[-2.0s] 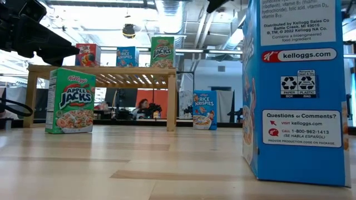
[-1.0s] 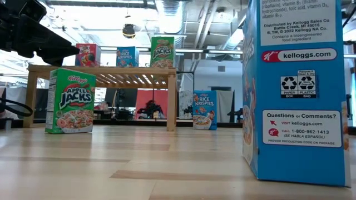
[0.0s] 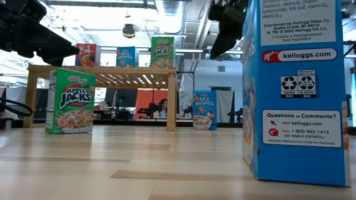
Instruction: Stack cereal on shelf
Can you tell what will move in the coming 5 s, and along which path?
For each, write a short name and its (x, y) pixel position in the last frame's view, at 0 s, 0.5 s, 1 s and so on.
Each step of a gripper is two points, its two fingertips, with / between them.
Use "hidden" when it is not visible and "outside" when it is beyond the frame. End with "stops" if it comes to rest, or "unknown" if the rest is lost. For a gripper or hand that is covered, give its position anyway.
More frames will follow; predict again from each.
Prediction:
blue Rice Krispies box: (205, 110) (205, 110) (205, 110) (205, 110) (209, 104) (213, 97) (220, 67) (215, 46) (188, 32) (161, 18) (133, 4)
robot's left gripper: (79, 50)/(71, 45) (79, 50)/(71, 45) (79, 50)/(71, 45) (79, 50)/(71, 45) (79, 50)/(71, 45) (79, 50)/(71, 45) (79, 50)/(71, 45) (79, 50)/(72, 45) (80, 50)/(73, 46) (82, 52)/(73, 46) (85, 53)/(66, 43)
robot's right gripper: (210, 54)/(211, 59) (207, 75)/(208, 80) (205, 94)/(206, 99) (204, 96)/(206, 100) (204, 97)/(206, 100) (212, 84)/(215, 88) (221, 52)/(224, 59) (218, 25)/(219, 37) outside/(195, 4) outside/(175, 2) outside/(154, 0)

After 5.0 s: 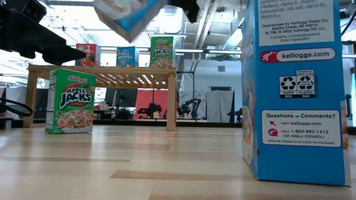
blue Rice Krispies box: (133, 4) (117, 20) (110, 26) (110, 24) (111, 22) (110, 21) (111, 22) (112, 24) (113, 26) (112, 25) (111, 21)
robot's left gripper: (85, 53)/(66, 43) (86, 54)/(68, 44) (86, 45)/(69, 17) (87, 24)/outside (95, 27)/outside (100, 36)/(85, 5) (110, 33)/(98, 10) (116, 32)/(106, 9) (114, 28)/(109, 15) (114, 27)/(108, 14) (113, 25)/(106, 12)
robot's right gripper: outside/(154, 0) (128, 4)/(132, 21) (130, 4)/(134, 20) (130, 5)/(134, 21) outside/(133, 16) outside/(133, 16) outside/(133, 16) (130, 2)/(134, 19) (130, 3)/(135, 19) (130, 2)/(134, 19) outside/(134, 19)

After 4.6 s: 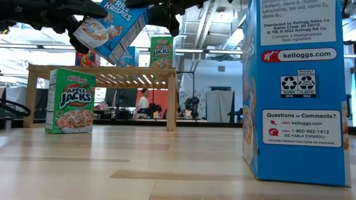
blue Rice Krispies box: (112, 25) (110, 19) (112, 15) (114, 23) (119, 36) (123, 47) (125, 49) (131, 57) stops
robot's left gripper: (114, 27)/(108, 14) (112, 23)/(105, 10) (108, 13)/(107, 5) (108, 23)/(111, 17) (113, 41)/(116, 36) (118, 53)/(121, 48) (119, 52)/(122, 47) (119, 53)/(123, 47) (120, 49)/(123, 40) (128, 35)/(131, 27) (127, 40)/(131, 33)
robot's right gripper: (130, 2)/(134, 19) outside/(137, 19) outside outside outside outside outside outside outside outside outside

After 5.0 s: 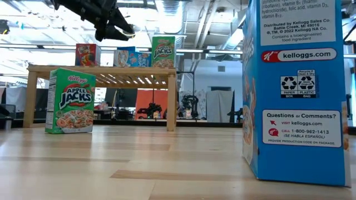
blue Rice Krispies box: (132, 59) (132, 59) (132, 59) (132, 59) (132, 59) (132, 59) (131, 55) (123, 37) (114, 23) (111, 26) (111, 20)
robot's left gripper: (127, 40)/(131, 33) (127, 40)/(131, 33) (128, 37)/(133, 30) (133, 41)/(138, 34) (129, 57)/(135, 53) (130, 63)/(136, 60) (130, 61)/(133, 59) (117, 33)/(120, 29) (107, 22)/(109, 15) (108, 31)/(109, 24) (108, 20)/(107, 12)

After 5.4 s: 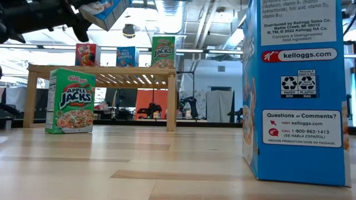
blue Rice Krispies box: (108, 5) (109, 4) (110, 2) (111, 1) (111, 3) (111, 4) (114, 12) (118, 30) (117, 42) (117, 45) (118, 48)
robot's left gripper: (106, 9)/outside (108, 6)/outside (112, 6)/outside (112, 4)/outside (114, 8)/outside (115, 14)/(110, 1) (116, 15)/(113, 6) (115, 33)/(118, 28) (114, 47)/(118, 44) (114, 49)/(119, 45) (116, 55)/(120, 52)

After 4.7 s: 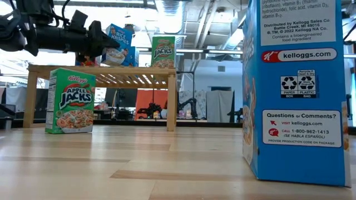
robot's left gripper: (114, 49)/(118, 46) (117, 56)/(121, 53) (116, 57)/(122, 54) (113, 53)/(120, 47) (108, 43)/(114, 36) (105, 30)/(107, 19) (106, 15)/(102, 3) (109, 23)/(101, 8) (111, 41)/(110, 28) (113, 52)/(115, 40) (110, 55)/(114, 44)

